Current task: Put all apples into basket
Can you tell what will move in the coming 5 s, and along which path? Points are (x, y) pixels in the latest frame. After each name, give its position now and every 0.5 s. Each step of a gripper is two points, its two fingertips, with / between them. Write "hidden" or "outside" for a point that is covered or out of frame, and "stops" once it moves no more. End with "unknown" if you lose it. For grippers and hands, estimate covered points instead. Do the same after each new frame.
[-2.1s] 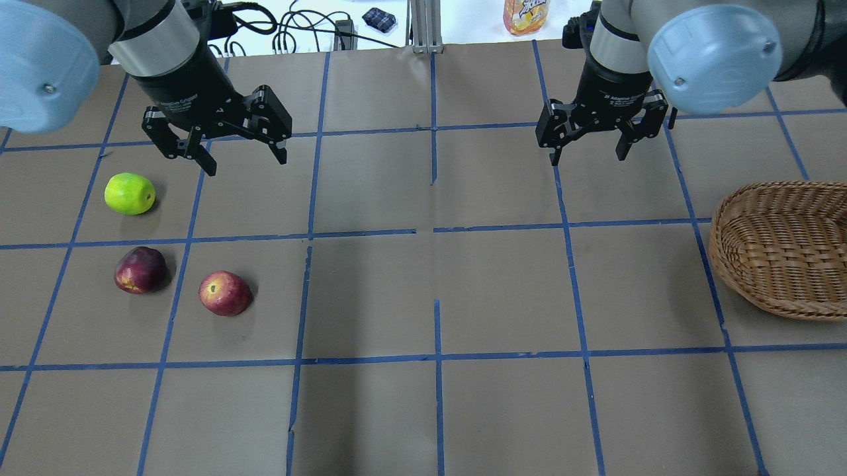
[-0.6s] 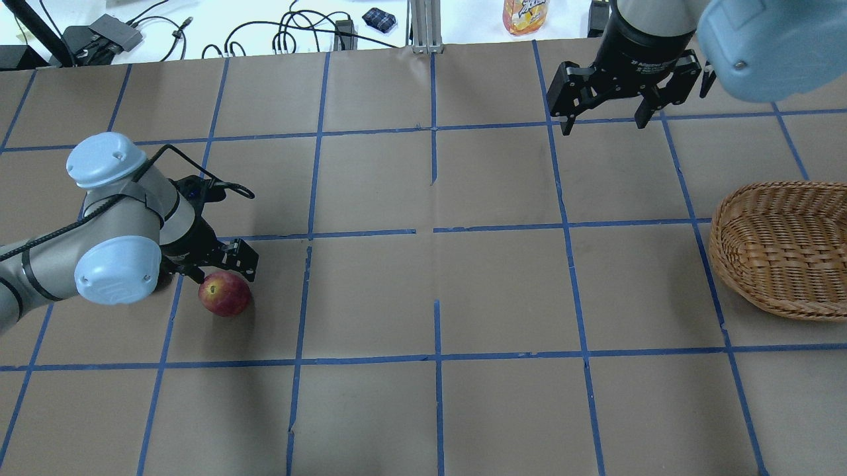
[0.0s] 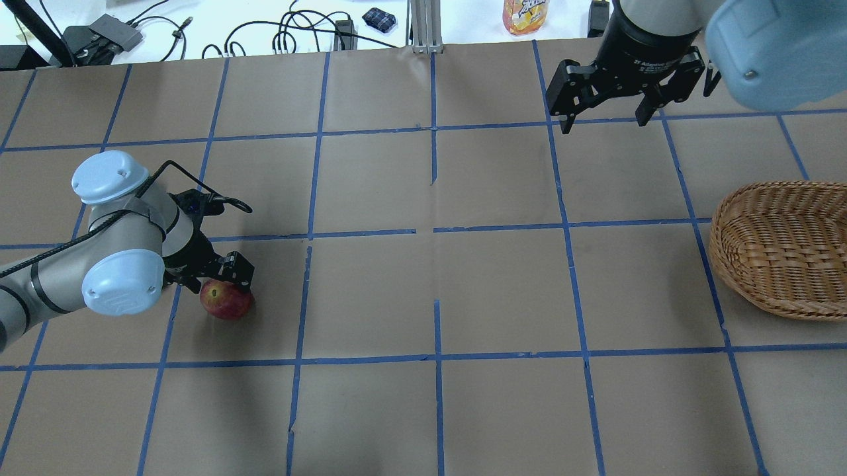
red apple: (226, 296) (225, 295) (277, 280) (388, 260) (429, 248) (431, 251) (431, 251) (431, 251) (431, 251) (450, 235) (471, 218)
robot's left gripper: (203, 290)/(248, 288) (205, 296)/(248, 295) (248, 279)/(285, 273) (384, 259)/(421, 248) (413, 252)/(450, 243) (381, 201)/(427, 188) (237, 180)/(288, 177) (101, 233)/(147, 238) (117, 248)/(155, 250) (135, 271)/(166, 271) (150, 268)/(179, 266)
robot's right gripper: (566, 129)/(636, 122) (567, 130)/(637, 123) (566, 130)/(636, 123) (565, 132)/(635, 126) (573, 131)/(644, 125) (555, 150)/(621, 148) (468, 192)/(527, 195) (417, 232)/(468, 233) (410, 250)/(457, 248) (413, 251)/(453, 249) (458, 213)/(498, 210)

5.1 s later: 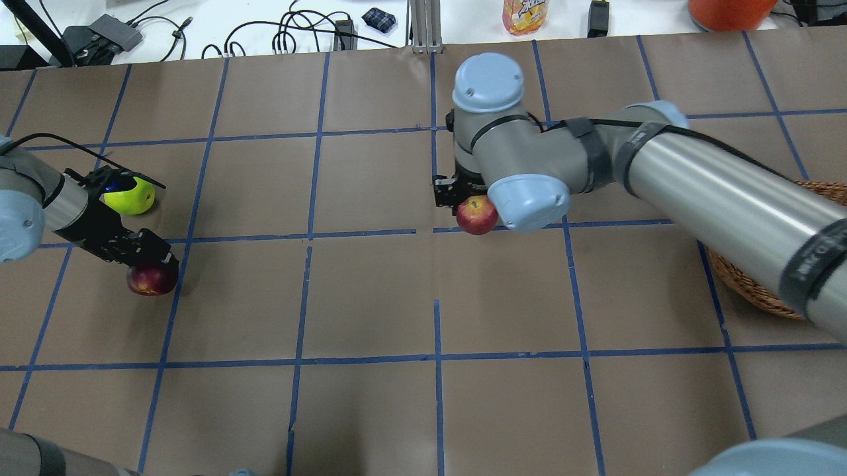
red apple: (476, 213) (677, 181) (803, 202) (843, 232) (837, 227) (831, 222) (831, 222) hidden hidden (831, 222) (831, 222)
dark red apple: (152, 274) (332, 252) (414, 235) (427, 228) stops
robot's left gripper: (181, 264)/(210, 259) (322, 247)/(357, 240) (405, 231)/(439, 218) (402, 228)/(443, 211) (320, 182)/(362, 165) (184, 193)/(225, 194) (111, 181)/(151, 196) (108, 185)/(145, 200) (114, 187)/(150, 202) (104, 179)/(141, 196) (113, 188)/(145, 202)
robot's right gripper: (492, 198)/(533, 195) (647, 178)/(692, 177) (789, 205)/(832, 199) (839, 231)/outside (841, 224)/outside (770, 170)/(819, 151) (591, 156)/(642, 146) (443, 178)/(493, 172) (413, 210)/(459, 202) (405, 225)/(449, 216) (409, 223)/(450, 213)

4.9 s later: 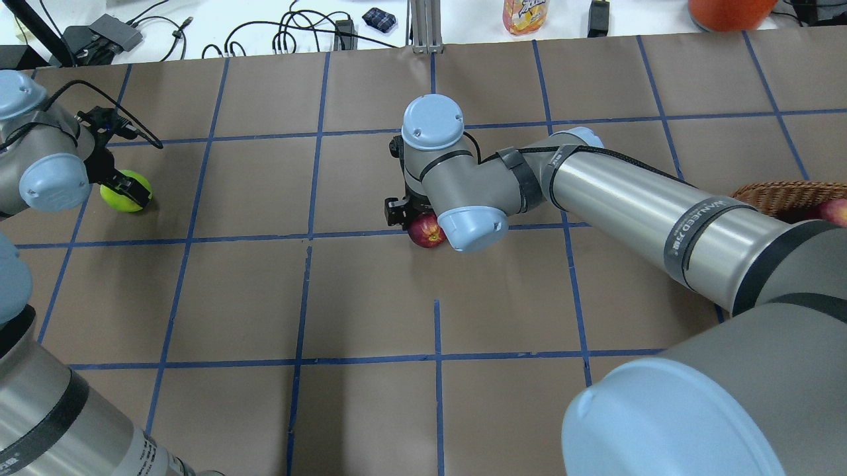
dark red apple: (427, 227) (447, 212) (541, 165) (664, 185) (787, 205) (806, 214) (804, 220) (803, 221) (803, 221) (803, 221) hidden
green apple: (126, 190) (143, 188) (251, 182) (341, 199) (431, 215) (460, 216) (477, 214) stops
robot's left gripper: (110, 187)/(145, 202) (142, 177)/(170, 190) (273, 186)/(306, 193) (395, 203)/(430, 204) (421, 218)/(458, 215) (380, 165)/(424, 154) (310, 144)/(358, 133) (237, 173)/(296, 170) (200, 188)/(267, 182) (192, 171)/(262, 155) (158, 161)/(231, 153)
robot's right gripper: (406, 226)/(449, 216) (429, 203)/(467, 195) (553, 156)/(594, 152) (707, 161)/(748, 153) (778, 196)/(817, 185) (794, 223)/(831, 212) (800, 225)/(843, 211) (776, 203)/(824, 188) (632, 175)/(686, 168) (501, 169)/(553, 174) (466, 198)/(512, 201)

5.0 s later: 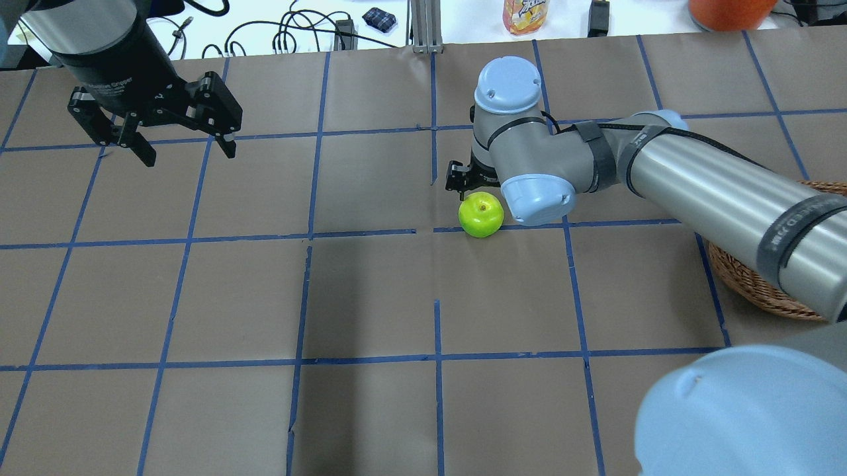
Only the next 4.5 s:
green apple: (482, 214) (479, 217) (505, 205) (583, 169) (720, 166) (761, 214) (752, 226) stops
robot's left gripper: (158, 161)/(231, 152) (166, 149)/(234, 140) (167, 148)/(235, 138) (170, 147)/(238, 138) (168, 142)/(237, 133) (168, 141)/(237, 132) (167, 145)/(237, 136) (171, 171)/(241, 162) (164, 188)/(234, 180) (155, 165)/(223, 158)
robot's right gripper: (465, 198)/(512, 202) (457, 213)/(502, 216) (463, 211)/(504, 213) (554, 169)/(598, 168) (696, 169)/(741, 160) (734, 216)/(779, 204) (748, 206)/(796, 193) (740, 148)/(799, 139) (601, 138)/(672, 136) (561, 124)/(633, 127)

